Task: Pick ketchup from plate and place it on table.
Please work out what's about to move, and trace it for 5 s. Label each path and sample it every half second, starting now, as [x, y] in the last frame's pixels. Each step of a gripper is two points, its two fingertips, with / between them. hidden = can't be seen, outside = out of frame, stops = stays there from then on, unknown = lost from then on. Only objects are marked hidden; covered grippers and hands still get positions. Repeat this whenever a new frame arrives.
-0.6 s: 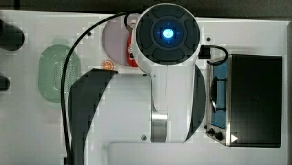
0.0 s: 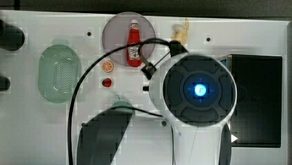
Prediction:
gripper: [176, 100]/[153, 76] [162, 86]/[141, 68] [149, 78]/[129, 67] [153, 57]/[131, 52] [149, 46]/[129, 44] [145, 49]/[126, 48] [145, 47]/[127, 46] [139, 45]/[127, 44] [139, 46]/[126, 45] [149, 28]/[132, 25] [171, 46]/[152, 41]

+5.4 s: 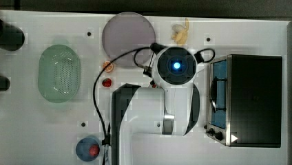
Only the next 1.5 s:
red ketchup bottle: [164, 77] [161, 83] [158, 88] [156, 93]
gripper: [173, 81]/[157, 76] [168, 98]/[153, 93] [164, 104]/[148, 99] [165, 97]/[146, 91]

